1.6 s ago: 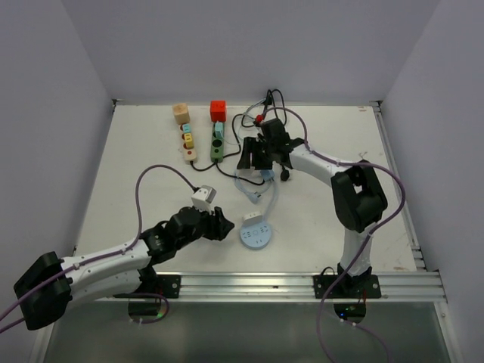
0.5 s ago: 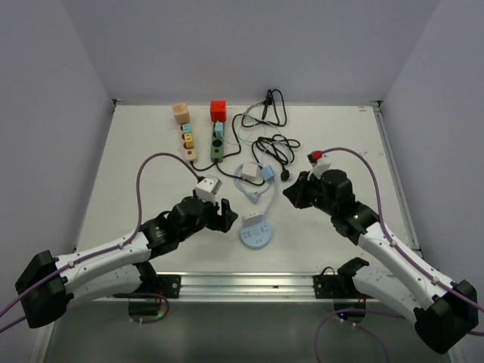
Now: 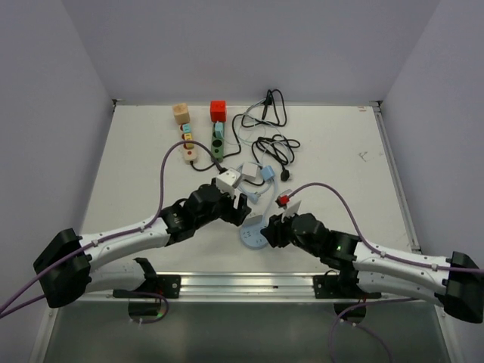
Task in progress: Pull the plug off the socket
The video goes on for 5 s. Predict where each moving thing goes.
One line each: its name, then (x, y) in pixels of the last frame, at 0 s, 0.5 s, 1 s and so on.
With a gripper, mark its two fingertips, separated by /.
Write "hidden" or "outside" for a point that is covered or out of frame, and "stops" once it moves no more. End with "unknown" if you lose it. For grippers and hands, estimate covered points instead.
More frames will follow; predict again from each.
round blue socket: (256, 234) (256, 234) (256, 234) (256, 234) (255, 234) (254, 233) (251, 233) (249, 232) (246, 232) (243, 232) (241, 230)
flat white plug: (253, 219) hidden hidden hidden hidden (249, 218) hidden hidden hidden (235, 220) (234, 219)
robot's left gripper: (233, 199)/(250, 209) (245, 200)/(259, 214) (248, 208)/(259, 221) (250, 213)/(258, 223) (250, 218)/(253, 222) (248, 218)/(251, 222) (245, 217)/(248, 220) (245, 217)/(248, 220) (244, 217)/(247, 220) (232, 221)/(235, 224) (232, 216)/(235, 218)
robot's right gripper: (261, 230)/(269, 225) (251, 237)/(264, 229) (248, 236)/(262, 228) (246, 238)/(260, 231) (245, 237)/(260, 231) (248, 237)/(263, 231) (248, 237)/(264, 231) (243, 237)/(258, 229) (240, 236)/(255, 229) (233, 237)/(248, 230) (230, 234)/(245, 228)

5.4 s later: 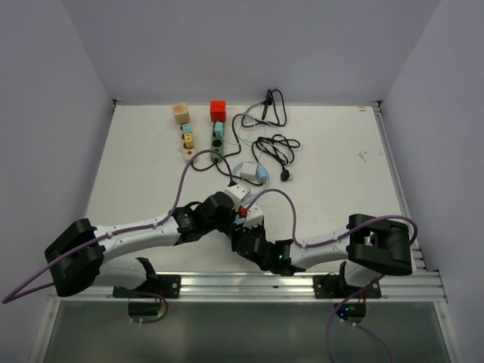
round blue socket: (239, 228) (236, 230) (235, 228) (234, 227) (231, 227) (231, 228) (229, 227) (229, 228) (231, 225) stops
flat white plug: hidden (228, 216) hidden hidden (222, 211) (219, 203) (226, 187) (241, 165) (251, 161) (257, 150) (257, 150)
robot's left gripper: (230, 216)/(234, 219) (223, 217)/(227, 220) (224, 214)/(228, 216) (222, 214)/(226, 216) (218, 215)/(222, 216) (218, 204)/(222, 206) (222, 190)/(226, 191) (239, 169)/(242, 169) (252, 155)/(256, 155) (250, 148)/(268, 150) (219, 112)/(244, 115)
robot's right gripper: (230, 233)/(245, 227) (227, 233)/(242, 227) (226, 231)/(241, 225) (225, 231)/(240, 225) (223, 231)/(238, 225) (221, 231)/(236, 225) (232, 236)/(248, 229) (259, 231)/(278, 224) (266, 237)/(285, 230) (268, 236)/(287, 229) (259, 235)/(264, 232)

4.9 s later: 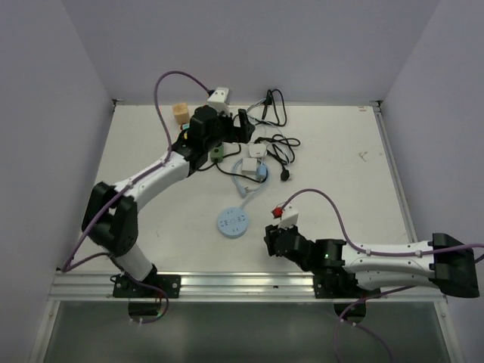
round blue socket: (233, 222) hidden (235, 220) (259, 207) (278, 210) (289, 211) stops
robot's left gripper: (230, 124)/(253, 127) (165, 109)/(198, 112) (144, 145)/(176, 145) (145, 147)/(177, 148) (146, 148)/(178, 149) (142, 148)/(175, 148) stops
robot's right gripper: (264, 237)/(276, 232) (211, 232)/(214, 229) (200, 233)/(207, 228) (231, 220)/(242, 215) (259, 208)/(273, 205) (227, 175)/(243, 171) (205, 158)/(219, 155) (212, 145)/(225, 143) (210, 147)/(223, 146) (210, 153)/(223, 151) (216, 154)/(229, 151)

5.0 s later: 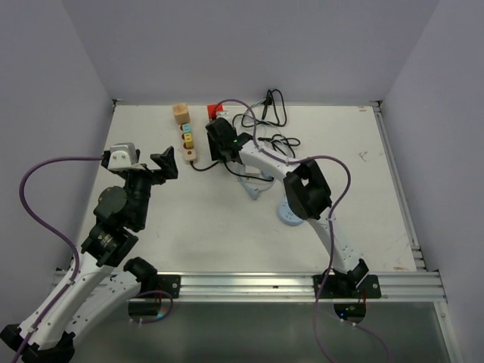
flat white plug: (257, 147) hidden (251, 154) (248, 160) stops
white cube adapter: (251, 169) hidden hidden (249, 180) stops
light blue charger: (266, 173) hidden hidden (278, 186) stops
green power strip: (219, 138) (226, 159) (232, 192) (223, 223) stops
red cube plug: (216, 114) (215, 139) (216, 167) (202, 198) stops
teal plug: hidden hidden (232, 178) (223, 214) (224, 216) (224, 216) hidden hidden hidden hidden hidden
robot's left gripper: (140, 149)/(172, 147) (140, 151)/(172, 148) (141, 151)/(173, 148) (142, 151)/(174, 148) (149, 150)/(181, 150) (164, 152)/(194, 155) (188, 158)/(204, 161) (199, 184)/(209, 186) (201, 188)/(211, 190) stops
robot's right gripper: (217, 154)/(229, 151) (232, 162)/(244, 158) (238, 202)/(249, 195) (233, 240)/(242, 230) (231, 243)/(245, 229) (225, 232)/(240, 217) (218, 225)/(231, 213) (220, 219)/(230, 210) (220, 216)/(225, 211) stops

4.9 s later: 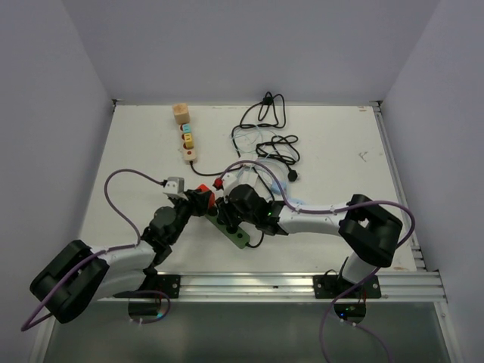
robot's left gripper: (201, 189)/(210, 191) (204, 189)/(212, 190) (206, 188)/(214, 188) (210, 186)/(218, 186) (218, 183)/(224, 183) (217, 185)/(223, 185) (217, 186)/(223, 185) stops
robot's right gripper: (220, 215)/(225, 210) (219, 217)/(224, 212) (220, 216)/(226, 211) (220, 216)/(226, 212) (220, 217)/(226, 212) (221, 216)/(227, 212) (219, 219)/(226, 214) (221, 218)/(227, 213) (222, 220)/(228, 216) (221, 223)/(227, 217) (241, 209)/(248, 206)

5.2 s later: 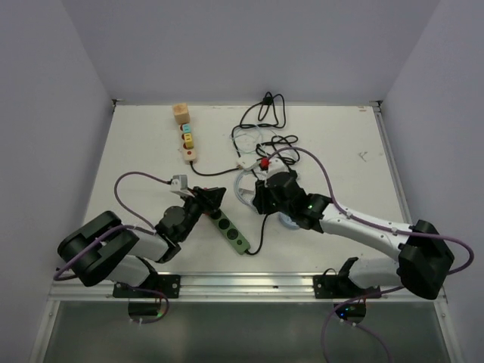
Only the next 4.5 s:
red cube plug: (207, 200) (207, 201) (207, 201) (207, 201) (207, 201) (207, 201) (208, 201) (212, 200) (215, 199) (216, 197)
robot's left gripper: (218, 190)/(225, 190) (218, 189)/(227, 190) (215, 188)/(228, 190) (212, 176)/(230, 181) (203, 162)/(225, 169) (197, 175)/(221, 188) (202, 187)/(223, 202) (200, 191)/(221, 207) (201, 194)/(220, 209) (207, 195)/(224, 209)
robot's right gripper: (255, 201)/(262, 198) (283, 173)/(289, 174) (271, 151)/(283, 154) (273, 146)/(286, 148) (240, 210)/(255, 198) (233, 244)/(247, 227) (234, 242)/(246, 231) (237, 241)/(246, 232) (243, 241)/(253, 233) (243, 241)/(252, 233)

